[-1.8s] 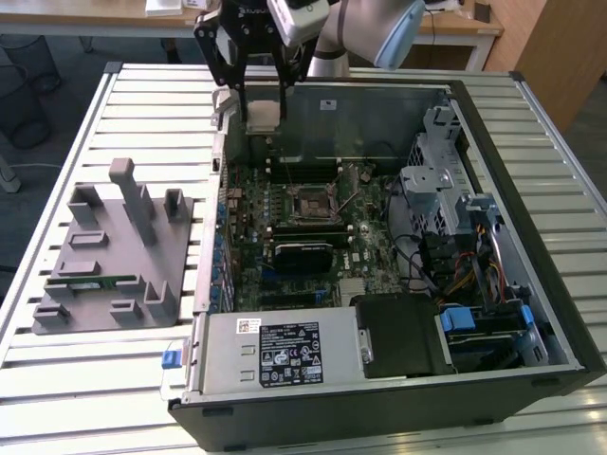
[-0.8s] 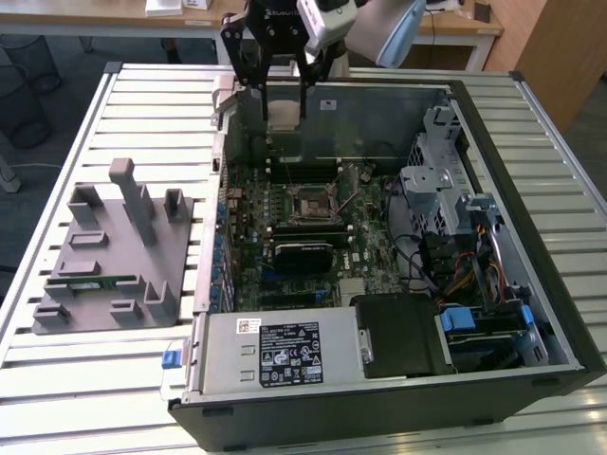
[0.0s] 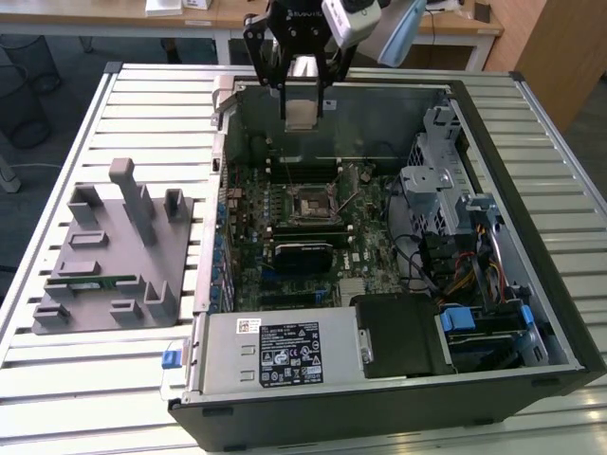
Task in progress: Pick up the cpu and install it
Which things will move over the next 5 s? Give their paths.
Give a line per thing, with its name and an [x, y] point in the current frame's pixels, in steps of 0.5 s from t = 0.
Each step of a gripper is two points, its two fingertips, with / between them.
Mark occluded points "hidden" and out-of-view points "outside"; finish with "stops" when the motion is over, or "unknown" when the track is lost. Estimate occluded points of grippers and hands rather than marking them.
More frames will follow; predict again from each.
black two-finger gripper: [283, 118]/[320, 117] [287, 118]/[324, 117] [288, 118]/[325, 117] [288, 119]/[325, 119] [288, 119]/[325, 121] [289, 119]/[325, 124] [289, 118]/[325, 126] [290, 118]/[325, 128] [290, 118]/[324, 130] stops

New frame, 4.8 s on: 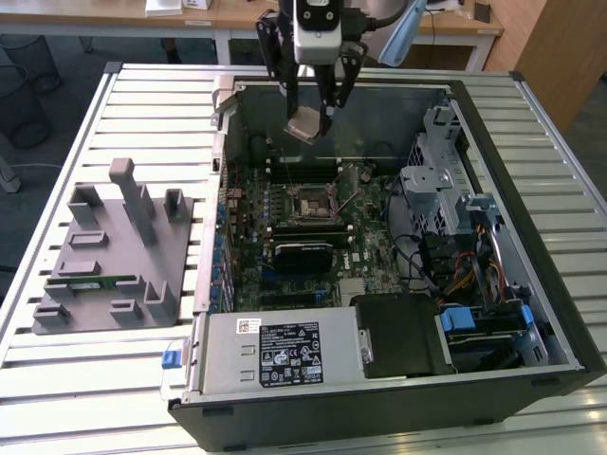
black two-finger gripper: [291, 118]/[323, 134] [292, 118]/[323, 135] [292, 118]/[322, 137] [294, 118]/[322, 138] [295, 118]/[322, 139] [296, 119]/[321, 141] [297, 119]/[320, 142] [299, 119]/[320, 144] [301, 120]/[319, 145] stops

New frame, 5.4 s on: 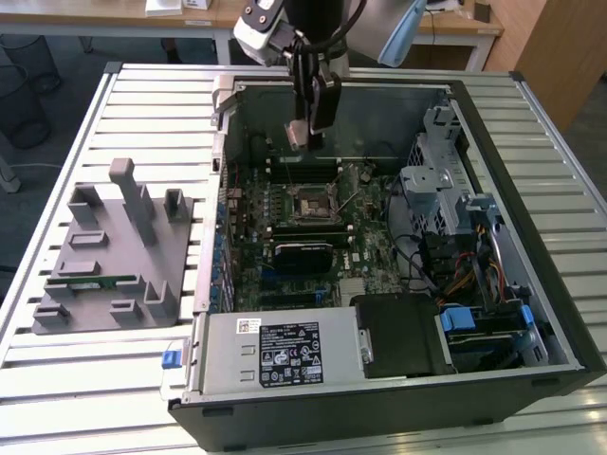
silver square CPU: [304, 134] [304, 134] [305, 135] [305, 136] [305, 138] [306, 140] [306, 143] [308, 146] [310, 148] [311, 151] [312, 153]
black two-finger gripper: [304, 121]/[316, 149] [306, 122]/[314, 150] [307, 122]/[313, 151] [308, 124]/[313, 151] [309, 125]/[313, 153] [309, 128]/[314, 155] [310, 130]/[314, 157] [312, 134]/[316, 160] [314, 137]/[318, 163] [315, 140]/[319, 165] [316, 142]/[320, 167]

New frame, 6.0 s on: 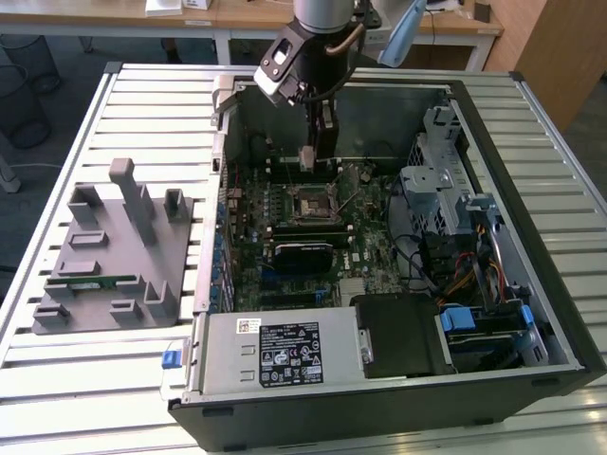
silver square CPU: [314, 158] [314, 163] [315, 167] [315, 171] [315, 174] [315, 178] [314, 181] [314, 185] [314, 189] [314, 192] [314, 194]
black two-finger gripper: [318, 148]/[322, 172] [318, 152]/[322, 176] [318, 157]/[322, 180] [319, 161]/[322, 184] [319, 165]/[322, 188] [318, 169]/[321, 192] [318, 172]/[321, 195] [318, 175]/[321, 198] [318, 180]/[321, 202] [318, 183]/[320, 205] [317, 185]/[320, 207]

